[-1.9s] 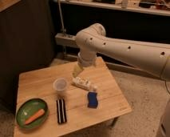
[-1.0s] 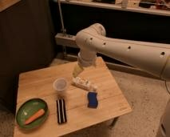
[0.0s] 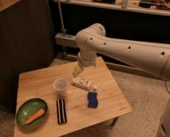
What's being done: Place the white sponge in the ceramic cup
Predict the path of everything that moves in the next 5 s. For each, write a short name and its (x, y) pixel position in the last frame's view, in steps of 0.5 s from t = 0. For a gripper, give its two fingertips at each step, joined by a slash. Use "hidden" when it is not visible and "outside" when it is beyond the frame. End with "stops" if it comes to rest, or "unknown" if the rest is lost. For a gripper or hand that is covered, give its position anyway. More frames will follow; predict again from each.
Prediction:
blue and white sponge: (92, 100) (92, 100) (92, 100) (92, 100) (92, 100) (92, 100) (92, 100) (92, 100) (92, 100) (93, 98) (92, 91)
robot's right gripper: (92, 67)/(75, 77) (95, 71)/(78, 80) (99, 84)/(82, 89) (99, 92)/(82, 93) (99, 93)/(82, 93) (99, 95)/(82, 94) (97, 95)/(80, 95) (98, 96)/(82, 95) (95, 96)/(85, 95) (93, 95)/(87, 95) (94, 87)/(87, 87)

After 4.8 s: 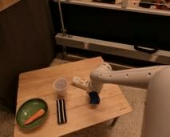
blue and white sponge: (94, 96) (90, 85) (84, 75) (69, 69) (54, 64) (55, 66) (55, 66) (55, 68) (56, 72) (57, 75) (58, 78)
robot's right gripper: (94, 92)/(87, 91) (92, 79)/(85, 79) (81, 65)/(73, 67) (53, 54)/(50, 55) (46, 58)/(43, 59) (51, 62)/(48, 63) (51, 62)/(49, 64) (52, 66)/(50, 68) (52, 70)/(50, 72) (53, 75)/(51, 77) (54, 77)/(52, 80)

